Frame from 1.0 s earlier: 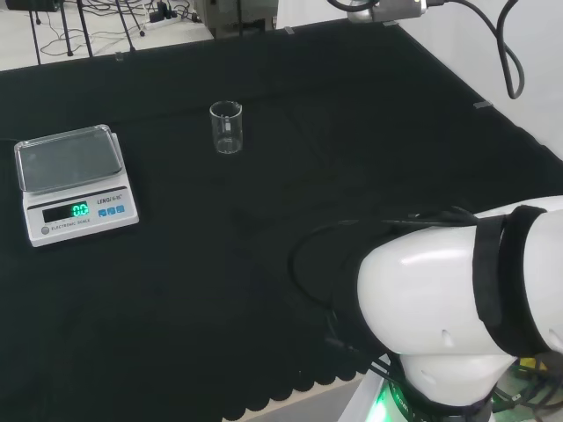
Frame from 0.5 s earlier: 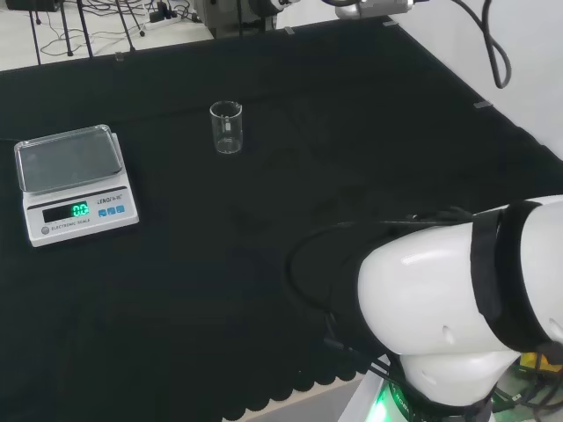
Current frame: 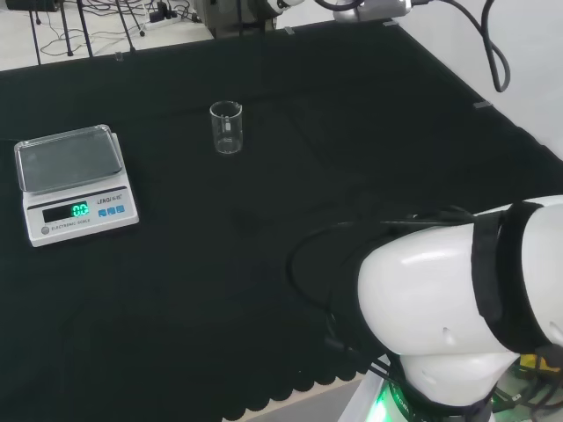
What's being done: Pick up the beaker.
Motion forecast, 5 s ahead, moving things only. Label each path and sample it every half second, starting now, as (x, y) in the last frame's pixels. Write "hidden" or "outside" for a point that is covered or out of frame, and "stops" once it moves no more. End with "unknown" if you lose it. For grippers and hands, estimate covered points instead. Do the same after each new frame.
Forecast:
robot's hand: outside outside (273, 1) (250, 17) (228, 28) (209, 41) (205, 59) (209, 76) (213, 88) (215, 99) (216, 108)

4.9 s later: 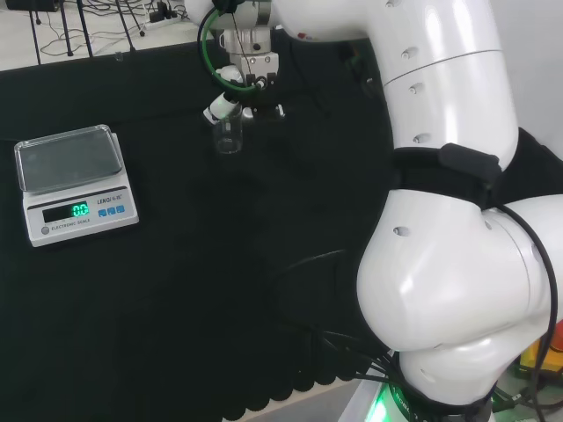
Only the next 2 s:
robot's hand: (215, 104) (215, 117) (219, 124) (225, 135) (224, 133)

